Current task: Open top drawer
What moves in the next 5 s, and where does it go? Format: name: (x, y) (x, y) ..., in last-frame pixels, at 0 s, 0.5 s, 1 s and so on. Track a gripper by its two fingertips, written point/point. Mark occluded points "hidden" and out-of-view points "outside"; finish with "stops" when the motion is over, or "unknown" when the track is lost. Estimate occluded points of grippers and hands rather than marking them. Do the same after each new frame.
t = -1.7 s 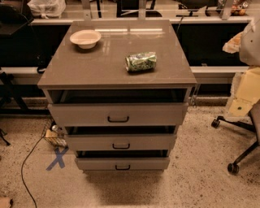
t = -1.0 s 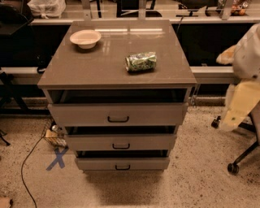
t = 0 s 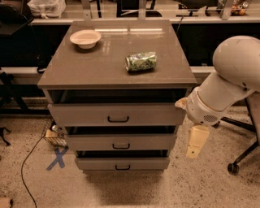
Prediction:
gray top drawer with black handle: (118, 107) (118, 107) (118, 107) (118, 107) (118, 107) (118, 107) (118, 110) (117, 113) (117, 114) stops
robot gripper with yellow fingers: (175, 105)/(191, 157) (167, 103)/(173, 152) (157, 98)/(159, 144) (148, 94)/(149, 136) (143, 92)/(142, 131) (142, 99)/(139, 129) (141, 106)/(140, 126) (141, 111)/(141, 125) (141, 114)/(141, 127) (142, 117)/(142, 130) (142, 118)/(142, 131)

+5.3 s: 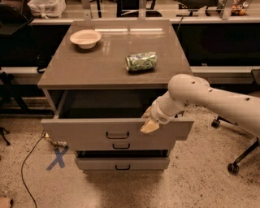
gray top drawer with black handle: (117, 115) (117, 115) (117, 115) (117, 115) (117, 115) (117, 116) (117, 118) (117, 120) (117, 121) (116, 123) (116, 127)
robot gripper with yellow fingers: (142, 118)/(142, 131) (143, 117)/(143, 133) (145, 116)/(143, 136) (152, 109)/(151, 140) (158, 102)/(159, 144) (164, 109)/(165, 147) (165, 120)/(165, 146) (165, 125)/(166, 144) (166, 130)/(167, 143) (166, 132)/(168, 147) (169, 138)/(169, 152)

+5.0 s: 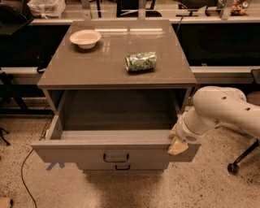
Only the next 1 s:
robot gripper with yellow fingers: (169, 138)/(169, 152) (169, 137)/(169, 154) (169, 132)/(169, 159)

